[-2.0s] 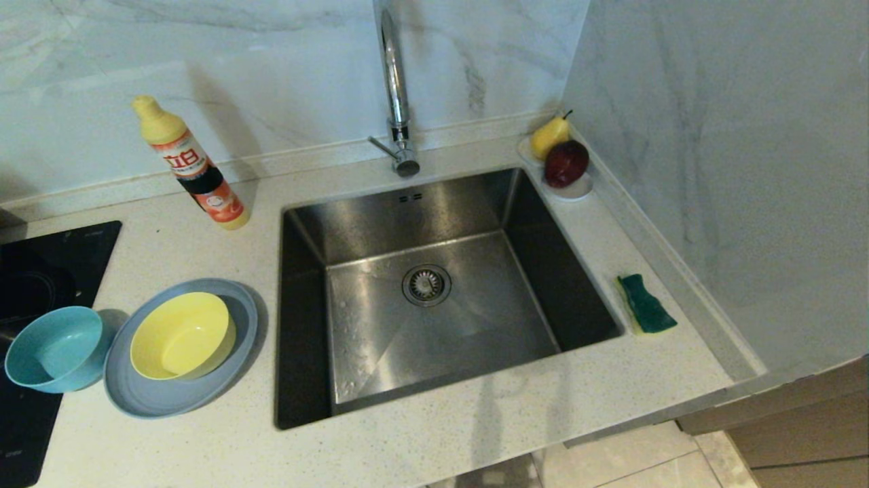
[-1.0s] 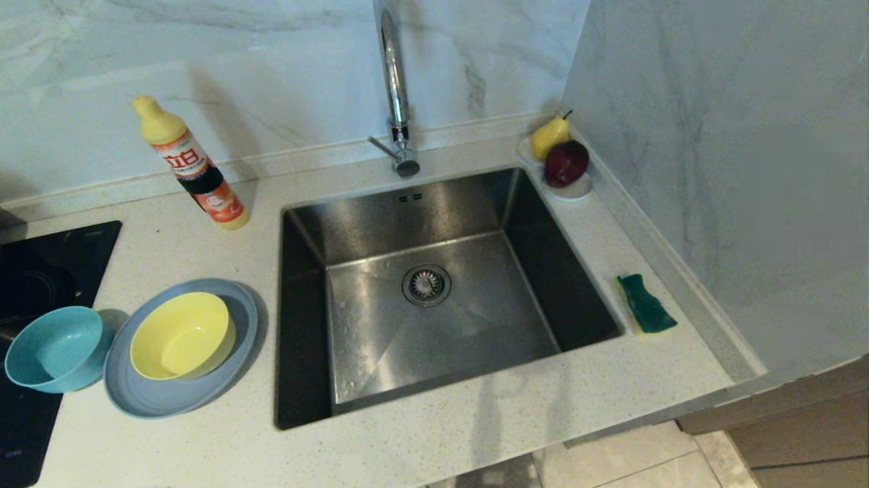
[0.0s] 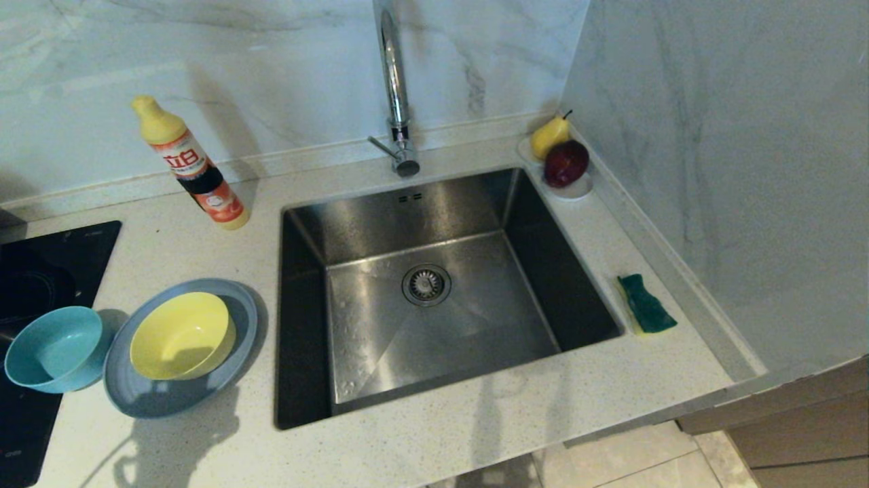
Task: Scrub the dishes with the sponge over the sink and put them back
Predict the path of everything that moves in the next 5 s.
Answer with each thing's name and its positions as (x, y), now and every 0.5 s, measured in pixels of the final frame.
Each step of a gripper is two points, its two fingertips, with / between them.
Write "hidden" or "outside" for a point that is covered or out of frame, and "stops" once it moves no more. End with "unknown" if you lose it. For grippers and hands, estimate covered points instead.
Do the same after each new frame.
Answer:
robot's left gripper: outside (121, 270)/(123, 270) (157, 262)/(191, 258) (131, 248)/(193, 235) (142, 232)/(209, 216) (159, 205)/(226, 190) (166, 194)/(232, 179) (174, 193)/(237, 177) (185, 190)/(244, 175) (192, 187)/(249, 171) (203, 183)/(243, 172)

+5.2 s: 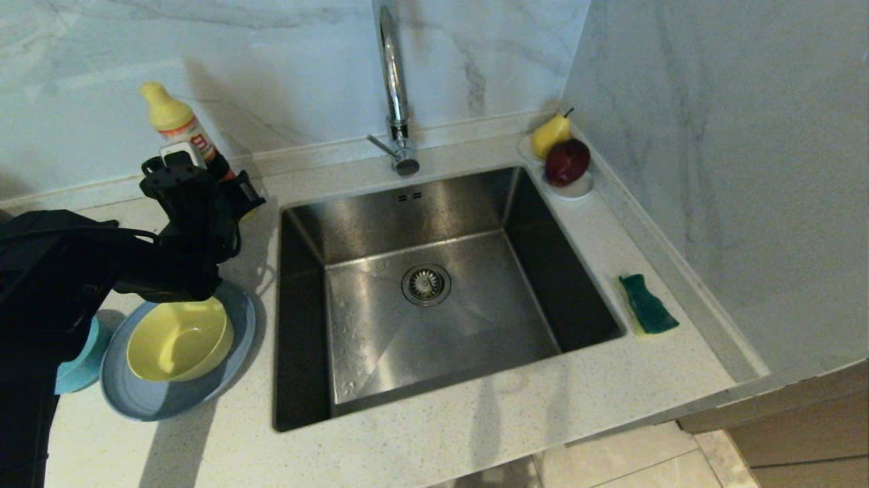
yellow dish soap bottle: (202, 155) (188, 144) (141, 96) (119, 54) (91, 33) (42, 39) (61, 19) (172, 13) (286, 6) (432, 21) (540, 79)
robot's left gripper: (209, 182)/(238, 174) (199, 174)/(227, 166) (164, 135)/(196, 125) (122, 87)/(165, 75) (143, 95)/(195, 92) (98, 88)/(145, 95) (143, 70)/(189, 88) (238, 54)/(287, 79) (295, 7)/(345, 39) (415, 54)/(461, 93) (480, 134)/(517, 179)

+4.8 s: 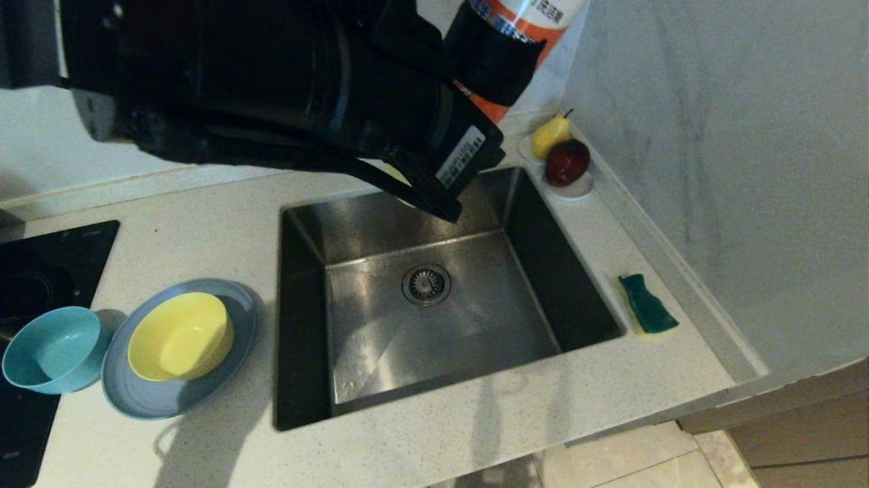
yellow dish soap bottle: (497, 47) (604, 126) (612, 197) (614, 268) (615, 305) (609, 319) (593, 325) (586, 331) (582, 333) (588, 323) (590, 313)
robot's left gripper: (458, 102)/(500, 145) (502, 173)/(534, 217) (531, 228)/(557, 272) (532, 266)/(552, 308) (534, 286)/(548, 325) (537, 293)/(548, 330) (530, 300)/(536, 336) (521, 305)/(525, 339) (519, 303)/(521, 336) (530, 294)/(530, 328) (535, 279)/(530, 312)

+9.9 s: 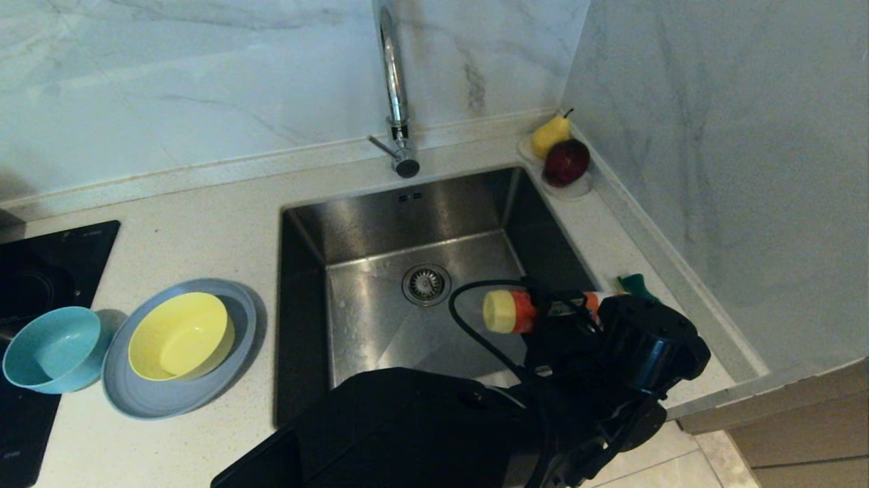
yellow dish soap bottle: (578, 312) (578, 306) (578, 301) (580, 291) (626, 226) (659, 150) (627, 66) (557, 14) hidden hidden (57, 11)
robot's left gripper: (526, 279)/(519, 308) (525, 274)/(520, 303) (527, 276)/(522, 305) (527, 267)/(525, 296) (550, 215)/(556, 247) (567, 144)/(589, 179) (566, 82)/(608, 115) outside outside outside (61, 30)/(110, 17)

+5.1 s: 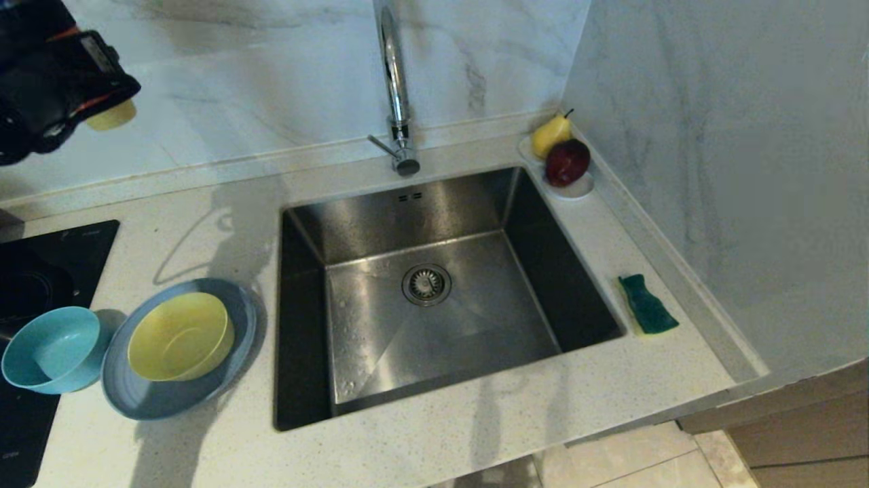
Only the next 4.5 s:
yellow dish soap bottle: (48, 16) (76, 97) (119, 157) (128, 161) (137, 164) (143, 167) stops
robot's left gripper: (66, 65)/(112, 53) (88, 143)/(127, 130) (121, 191)/(155, 179) (137, 202)/(169, 189) (144, 204)/(174, 191) (146, 198)/(175, 185) (151, 206)/(180, 192) (132, 199)/(180, 175) (75, 147)/(139, 115) outside

